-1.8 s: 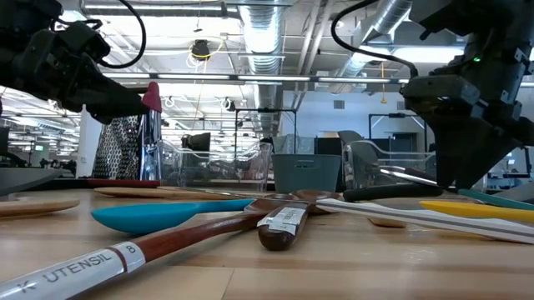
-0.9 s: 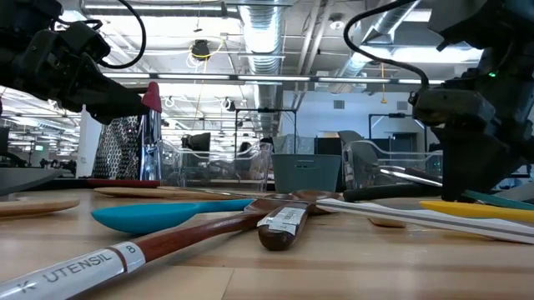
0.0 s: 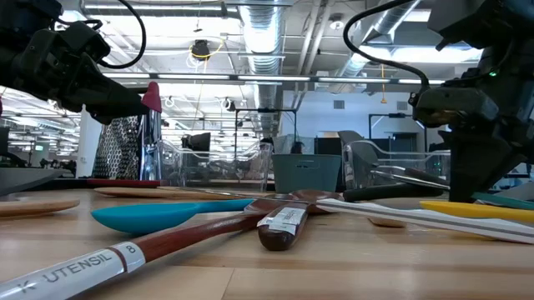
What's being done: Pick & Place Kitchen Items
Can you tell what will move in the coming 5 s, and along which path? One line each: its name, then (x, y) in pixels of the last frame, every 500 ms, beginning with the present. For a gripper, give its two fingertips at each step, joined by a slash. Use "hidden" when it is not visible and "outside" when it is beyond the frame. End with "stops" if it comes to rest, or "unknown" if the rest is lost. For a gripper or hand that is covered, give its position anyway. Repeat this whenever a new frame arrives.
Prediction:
teal-handled knife: (461, 192) (446, 127) (342, 67) (322, 90) (302, 113) (292, 130) (297, 138) (302, 146) hidden hidden hidden
robot's right gripper: (457, 204)/(459, 205) (403, 128)/(405, 130) (325, 68)/(327, 69) (300, 61)/(302, 62) (290, 103)/(292, 104) (288, 132)/(289, 133) (295, 140)/(297, 140) (296, 147)/(298, 147) (296, 162)/(299, 162) (282, 151)/(295, 150) (290, 123)/(291, 123)

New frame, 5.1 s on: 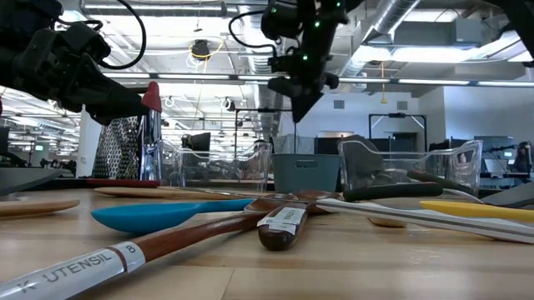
clear plastic bin: (410, 169) (410, 169) (410, 169) (408, 169) (403, 169) (394, 170) stops
robot's right gripper: (297, 122)/(297, 122) (341, 117)/(341, 117) (398, 150)/(398, 150) (443, 183)/(443, 183) (426, 187)/(426, 187) (400, 183)/(400, 183) (401, 179)/(401, 179) (359, 101)/(359, 101) (333, 86)/(333, 86) (318, 123)/(318, 123) (332, 119)/(332, 119)

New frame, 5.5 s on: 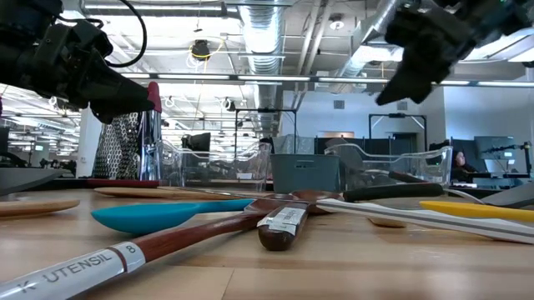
black-handled offset spatula: (457, 194) (457, 194) (457, 194) (457, 194) (457, 194) (457, 194) (456, 194) (453, 192) (435, 157) (384, 90) (363, 66)
robot's right gripper: (378, 102)/(378, 102) (431, 135)/(431, 135) (432, 134)/(432, 134) (441, 159)/(441, 161) (467, 189)/(456, 188) (461, 213)/(449, 206) (455, 205)/(448, 201) (452, 203)/(449, 202) (436, 173)/(433, 173) (359, 83)/(360, 83) (345, 60)/(349, 59)

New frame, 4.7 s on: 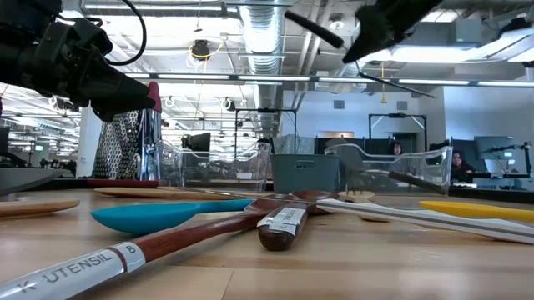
black-handled offset spatula: (357, 61) (367, 70) (368, 94) (371, 116) (380, 133) (385, 149) (386, 158) stops
robot's right gripper: (344, 61)/(346, 60) (351, 69)/(355, 67) (348, 98)/(351, 96) (361, 114)/(364, 113) (369, 134)/(372, 133) (369, 146)/(372, 145) (367, 147)/(374, 143) (344, 124)/(352, 120) (323, 94)/(328, 94) (323, 76)/(324, 77) (326, 66)/(326, 66)

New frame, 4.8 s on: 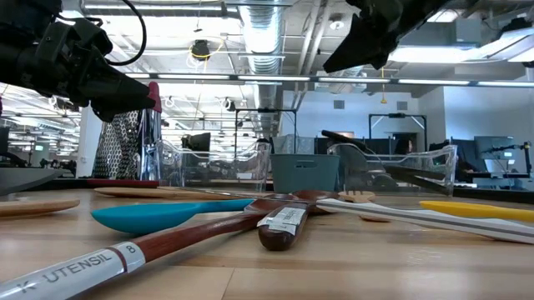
robot's left gripper: (154, 102)/(149, 92) (154, 102)/(149, 92) (154, 102)/(149, 92) (155, 99)/(150, 87) (158, 82)/(154, 74) (155, 75)/(154, 75) stops
robot's right gripper: (325, 68)/(325, 69) (326, 66)/(326, 66) (326, 66)/(326, 67) (326, 66)/(326, 67) (330, 71)/(330, 71) (349, 75)/(349, 75) (349, 92)/(349, 92) (367, 144)/(367, 144) (359, 154)/(359, 154) (356, 183)/(356, 183) (360, 188)/(360, 188)

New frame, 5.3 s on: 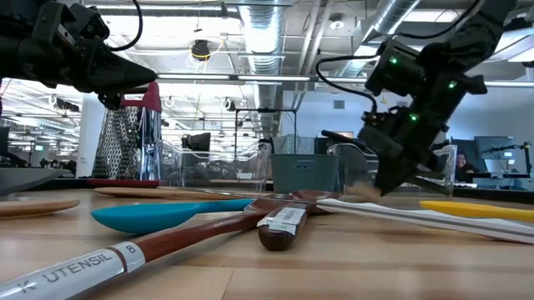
wooden fork: (373, 199) (404, 205) (410, 207) (410, 207) (410, 207) (387, 207) (377, 205) (367, 204) (363, 203) (362, 200) (360, 192)
robot's right gripper: (376, 197)/(376, 197) (414, 193)/(414, 193) (421, 184)/(421, 184) (408, 178)/(408, 178) (431, 207)/(431, 207) (398, 207)/(398, 207) (377, 198)/(377, 198) (365, 158)/(365, 158) (370, 180)/(370, 180) (379, 188)/(379, 188) (410, 204)/(410, 204)

